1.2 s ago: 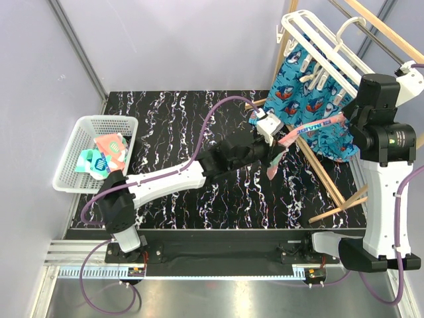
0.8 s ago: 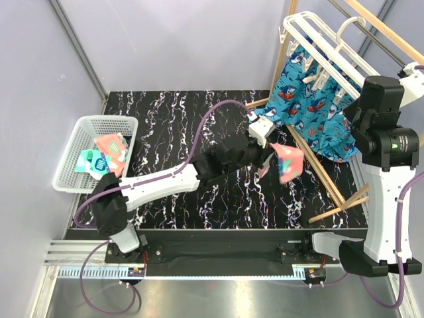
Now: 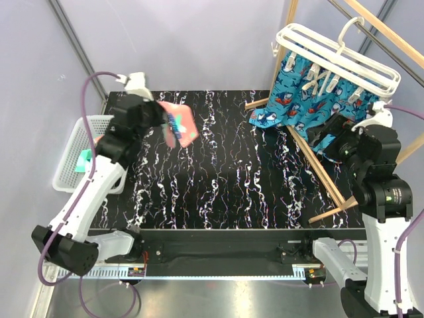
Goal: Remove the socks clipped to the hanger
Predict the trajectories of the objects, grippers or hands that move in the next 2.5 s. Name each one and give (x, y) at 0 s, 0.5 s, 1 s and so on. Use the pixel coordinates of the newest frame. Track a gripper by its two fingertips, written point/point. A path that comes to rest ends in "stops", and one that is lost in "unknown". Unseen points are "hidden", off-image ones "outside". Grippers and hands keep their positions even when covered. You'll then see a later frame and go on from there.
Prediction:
pink patterned sock: (179, 123) (136, 134) (122, 146) (109, 156) hidden hidden
robot's left gripper: (163, 107)/(163, 107) (86, 139)/(86, 139) (103, 150)/(106, 149) (84, 128)/(106, 117) (182, 127)/(198, 134) (183, 128)/(197, 139)
robot's right gripper: (309, 129)/(332, 140) (294, 134)/(316, 140) (291, 137)/(312, 141) (290, 139)/(311, 143) (282, 138)/(302, 143) (276, 133)/(294, 139)

